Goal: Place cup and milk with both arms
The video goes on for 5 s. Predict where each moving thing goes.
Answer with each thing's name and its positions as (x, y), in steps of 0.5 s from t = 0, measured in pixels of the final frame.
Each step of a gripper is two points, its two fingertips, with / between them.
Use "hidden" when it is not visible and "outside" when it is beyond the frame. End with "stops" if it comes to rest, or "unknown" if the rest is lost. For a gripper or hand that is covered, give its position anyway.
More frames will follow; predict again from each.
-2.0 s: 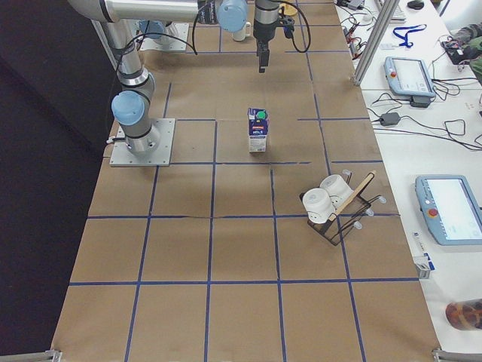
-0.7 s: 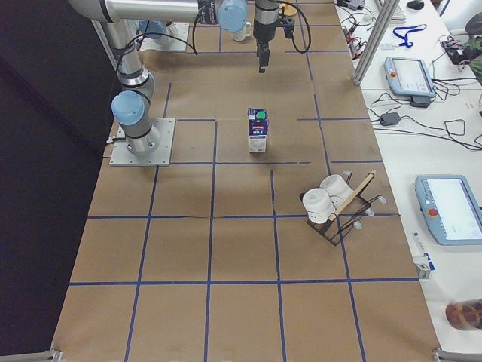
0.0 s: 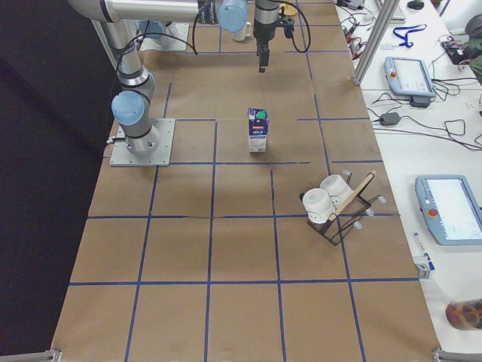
white mug: (240, 30) (240, 30) (240, 30) (240, 30) (240, 30) (240, 30) (240, 30) hidden hidden hidden (290, 53)
robot's left gripper: outside/(254, 0) outside/(252, 4) (245, 2)/(249, 11) (243, 8)/(245, 17) (240, 8)/(241, 16) (239, 12)/(239, 21) (237, 15)/(237, 24) (236, 22)/(236, 23) (242, 20)/(242, 21) (259, 25)/(259, 25) (281, 39)/(281, 40)

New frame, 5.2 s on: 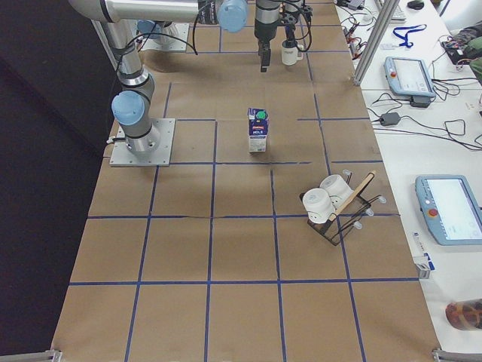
white mug: (290, 53) (294, 59) (299, 66) stops
robot's left gripper: (287, 44)/(287, 45) (294, 54)/(295, 54) (296, 59)/(296, 59) (296, 59)/(296, 59) (295, 54)/(297, 60) (295, 30)/(297, 41) outside/(291, 3) outside outside outside outside
robot's right gripper: (261, 56)/(263, 71) (261, 56)/(263, 71) (261, 56)/(263, 71) (261, 56)/(263, 71) (262, 58)/(265, 74) (266, 73)/(269, 90) (263, 89)/(265, 107) (260, 99)/(261, 117) (260, 106)/(261, 123) (258, 110)/(259, 127) (259, 113)/(260, 129)

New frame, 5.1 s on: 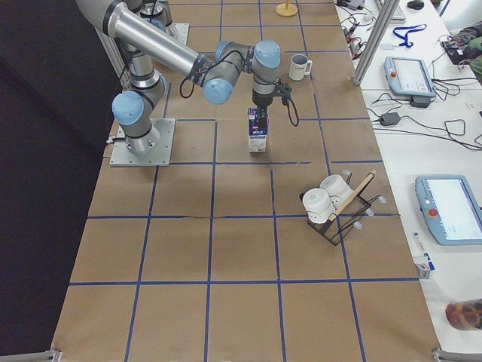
blue and white milk carton: (258, 130) (264, 124) (270, 118) (278, 108) (291, 86) (299, 74) (303, 71) (306, 72) (308, 72) stops
robot's left gripper: outside outside outside/(257, 1) outside/(257, 1) outside/(257, 1) outside/(256, 1) outside outside/(247, 4) outside/(234, 3) outside/(228, 0) outside
robot's right gripper: (260, 113)/(261, 130) (263, 117)/(264, 128) (270, 111)/(272, 121) (280, 93)/(282, 103) (298, 66)/(300, 74) (305, 56)/(306, 64) (306, 57)/(307, 64) (307, 54)/(309, 64) (305, 42)/(307, 55) (291, 37)/(294, 50) (267, 49)/(269, 63)

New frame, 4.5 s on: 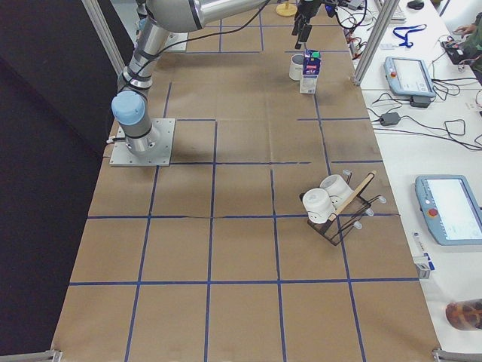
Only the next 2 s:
robot's right gripper: (291, 37)/(294, 49) (268, 49)/(269, 63) (254, 58)/(253, 73) (259, 53)/(258, 68) (259, 53)/(258, 68)

